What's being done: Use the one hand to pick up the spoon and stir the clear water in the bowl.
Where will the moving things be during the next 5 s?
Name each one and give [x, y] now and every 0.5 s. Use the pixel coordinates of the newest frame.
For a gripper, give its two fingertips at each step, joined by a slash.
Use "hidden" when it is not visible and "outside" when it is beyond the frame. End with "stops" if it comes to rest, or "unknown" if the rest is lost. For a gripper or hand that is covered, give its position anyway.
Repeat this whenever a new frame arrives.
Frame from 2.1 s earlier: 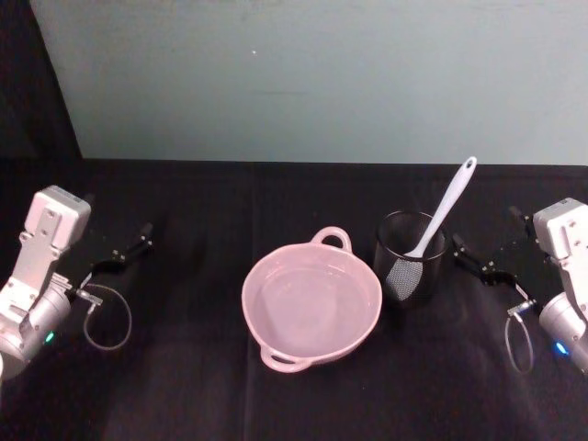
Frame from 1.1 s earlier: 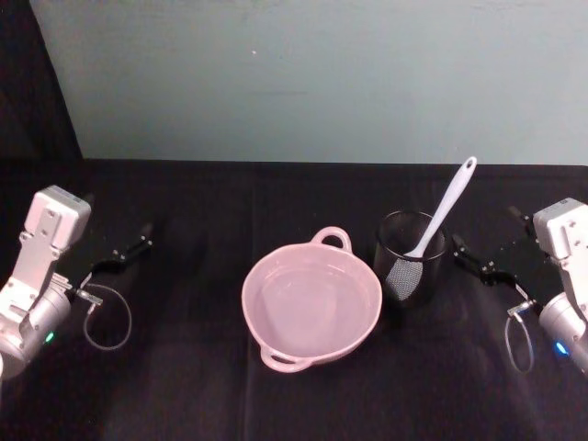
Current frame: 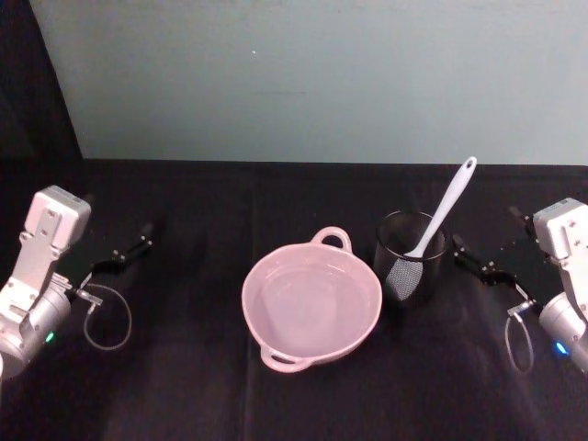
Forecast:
white silicone spatula: [430, 232] [430, 232] [430, 232] [430, 232] [430, 232] [430, 232] [430, 232] [430, 232] [430, 232] [428, 232] [433, 194]
robot's right gripper: [458, 243]/[511, 215] [458, 243]/[511, 215] [458, 243]/[511, 215] [473, 250]/[527, 223] [489, 244]/[547, 224] [458, 211]/[500, 207] [446, 179]/[469, 189] [442, 175]/[461, 187] [448, 179]/[460, 185] [456, 182]/[460, 183] [452, 152]/[458, 149]

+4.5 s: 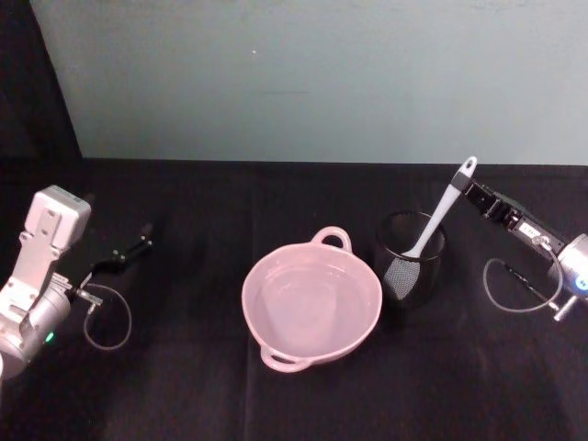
white silicone spatula: [428, 232] [433, 194] [437, 157] [438, 152] [438, 152] [438, 152] [438, 152] [422, 155] [379, 182] [314, 243] [296, 249]
robot's right gripper: [456, 182]/[460, 183] [452, 152]/[458, 149] [447, 107]/[453, 103] [447, 105]/[454, 100] [447, 106]/[453, 101] [447, 106]/[454, 101] [447, 106]/[454, 101] [447, 106]/[454, 101] [374, 135]/[380, 129] [319, 202]/[324, 196] [292, 217]/[297, 212]

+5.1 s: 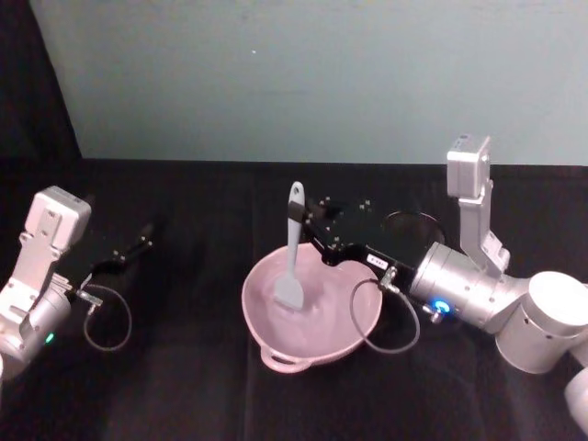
white silicone spatula: [292, 250] [296, 255] [300, 259] [312, 244] [326, 225] [316, 243] [286, 261] [302, 238] [331, 239] [308, 264] [312, 258]
robot's right gripper: [292, 211]/[297, 206] [336, 187]/[341, 182] [310, 219]/[315, 213] [288, 209]/[293, 204] [330, 185]/[335, 180] [323, 211]/[328, 206] [286, 222]/[291, 216] [304, 194]/[309, 189] [335, 198]/[341, 193] [294, 231]/[299, 224] [291, 207]/[297, 202]

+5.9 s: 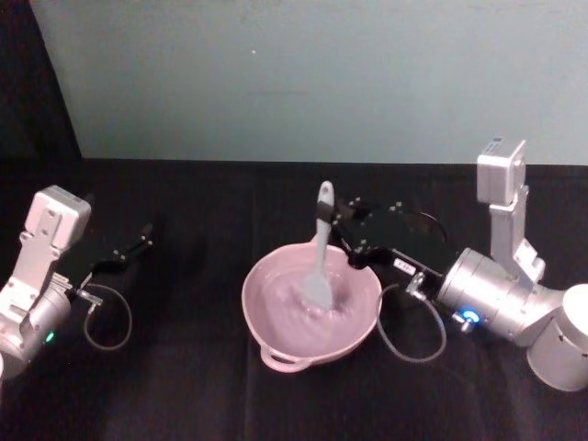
white silicone spatula: [321, 249] [294, 252] [313, 237] [333, 238] [305, 259] [302, 254] [329, 232] [316, 236] [293, 246] [295, 246] [334, 229]
robot's right gripper: [321, 212]/[326, 207] [283, 223]/[288, 217] [308, 197]/[313, 192] [345, 194]/[351, 189] [302, 228]/[307, 223] [280, 217]/[286, 211] [325, 192]/[330, 187] [338, 201]/[343, 196] [285, 227]/[290, 221] [298, 198]/[304, 193] [338, 189]/[343, 184]

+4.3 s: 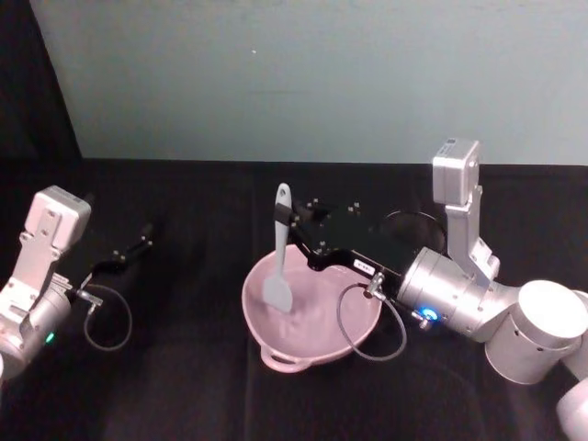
white silicone spatula: [279, 253] [319, 236] [307, 246] [296, 235] [323, 232] [321, 220] [356, 163] [412, 133] [423, 170] [409, 208] [413, 223]
robot's right gripper: [279, 214]/[284, 208] [335, 184]/[340, 179] [309, 217]/[314, 211] [301, 196]/[307, 191] [335, 193]/[341, 188] [334, 182]/[340, 177] [370, 115]/[377, 110] [436, 81]/[443, 77] [433, 124]/[440, 121] [418, 160]/[424, 157] [429, 174]/[434, 173]

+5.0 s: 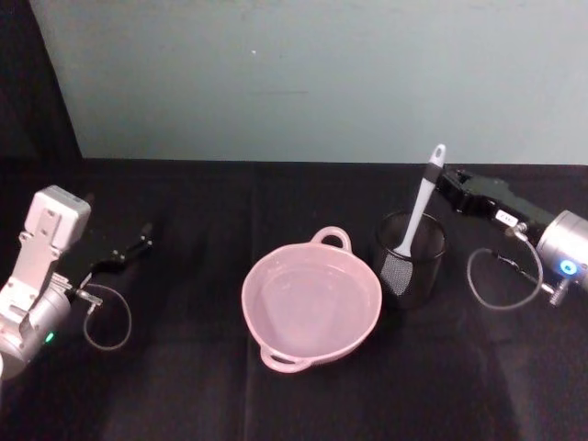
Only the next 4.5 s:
white silicone spatula: [413, 223] [425, 230] [433, 234] stops
robot's right gripper: [429, 174]/[434, 173] [439, 188]/[451, 188] [434, 214]/[461, 213] [469, 229]/[507, 223] [474, 232]/[521, 211] [466, 236]/[513, 215] stops

